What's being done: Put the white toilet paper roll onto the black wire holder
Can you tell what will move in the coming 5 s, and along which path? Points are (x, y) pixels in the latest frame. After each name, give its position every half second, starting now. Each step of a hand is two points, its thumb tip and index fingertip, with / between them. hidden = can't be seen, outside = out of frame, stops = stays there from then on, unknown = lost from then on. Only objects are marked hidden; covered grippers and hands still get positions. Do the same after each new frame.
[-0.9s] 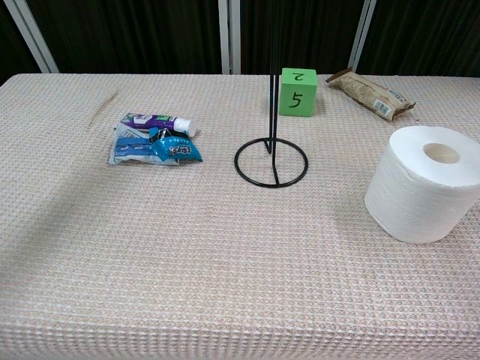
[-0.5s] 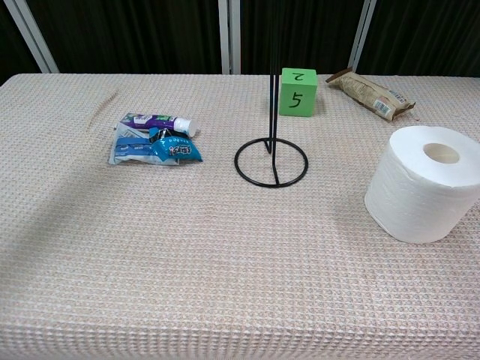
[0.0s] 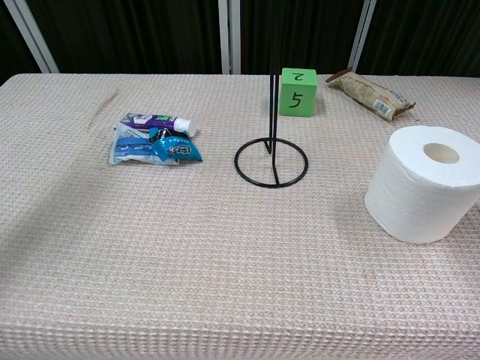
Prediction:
white toilet paper roll: (424, 184) (424, 184) (422, 184) (420, 184) (433, 141) (444, 101) hidden hidden (279, 3) (282, 11) (288, 33)
five-fingered robot hand: outside (478, 187)/(475, 115) (456, 200)/(440, 119) (438, 218)/(446, 137) (455, 175)/(465, 98) (475, 131)/(477, 58) outside outside outside (283, 0)/(294, 0) (286, 20)/(297, 7)

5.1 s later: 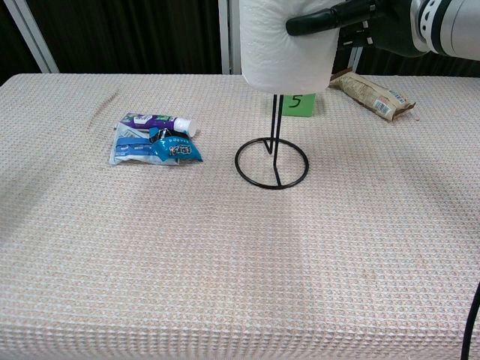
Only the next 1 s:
white toilet paper roll: (289, 40) (293, 74) (286, 132)
black wire holder: (276, 121) (285, 126) (285, 131)
five-fingered robot hand: (287, 27)/(299, 9) (292, 74)/(301, 45) (294, 94)/(303, 46)

